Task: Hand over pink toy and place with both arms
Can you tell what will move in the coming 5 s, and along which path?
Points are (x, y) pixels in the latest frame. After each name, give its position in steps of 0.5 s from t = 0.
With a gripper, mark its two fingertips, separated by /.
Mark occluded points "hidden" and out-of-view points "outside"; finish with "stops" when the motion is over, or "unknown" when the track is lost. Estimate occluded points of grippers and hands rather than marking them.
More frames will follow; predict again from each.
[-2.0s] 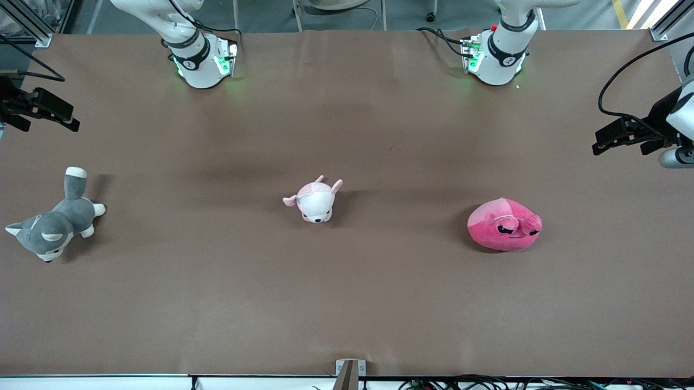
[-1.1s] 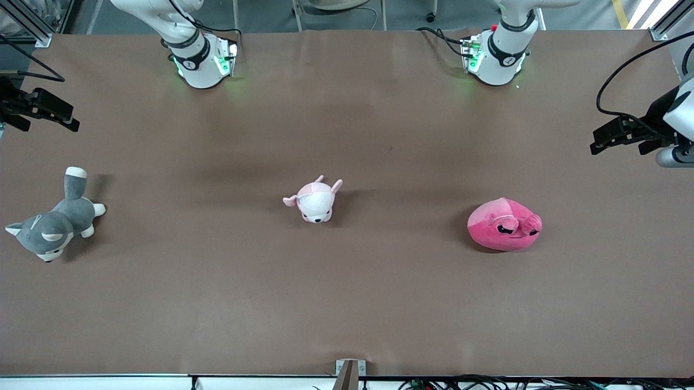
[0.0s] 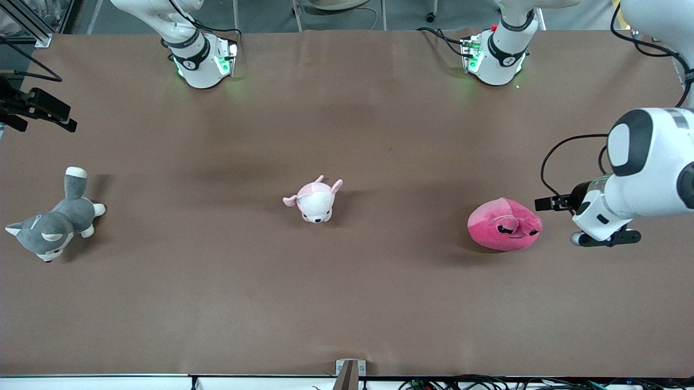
bright pink plush toy: (504, 224) (504, 224) (505, 225) (504, 222) (490, 208) (419, 178) (342, 159) (323, 154) (323, 154) (322, 154) (316, 157)
robot's left gripper: (537, 207)/(571, 204) (525, 218)/(554, 214) (527, 225)/(544, 223) (532, 227)/(535, 226) (516, 201)/(520, 200) (434, 162)/(438, 160) (347, 138)/(351, 137) (321, 131)/(326, 130) stops
robot's right gripper: (27, 127)/(73, 128) (32, 137)/(77, 138) (51, 166)/(91, 168) (58, 174)/(96, 181) (122, 167)/(150, 187) (194, 154)/(216, 181) (271, 126)/(289, 155) (291, 120)/(310, 149) (291, 130)/(307, 158) (297, 140)/(304, 151) (294, 147)/(297, 152)

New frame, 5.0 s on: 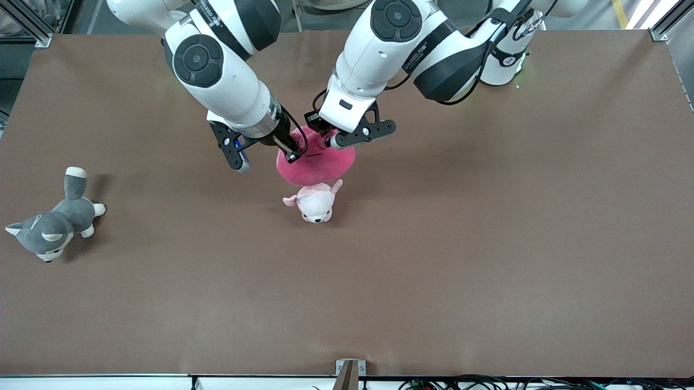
bright pink plush toy: (316, 157) (274, 180) (235, 193) (202, 205) stops
robot's left gripper: (322, 132)/(326, 131) (318, 139)/(346, 133) (413, 128)/(456, 122) (530, 119)/(577, 115) (581, 129)/(627, 128) (581, 132)/(628, 132) (583, 134)/(630, 134) (584, 135)/(631, 134) stops
robot's right gripper: (294, 147)/(297, 152) (251, 171)/(254, 176) (183, 195)/(185, 199) (180, 197)/(182, 202) (166, 197)/(183, 214) (87, 213)/(123, 215) (54, 200)/(93, 200) (48, 201)/(90, 201) (55, 185)/(97, 182) (50, 153)/(94, 150) (42, 127)/(87, 125)

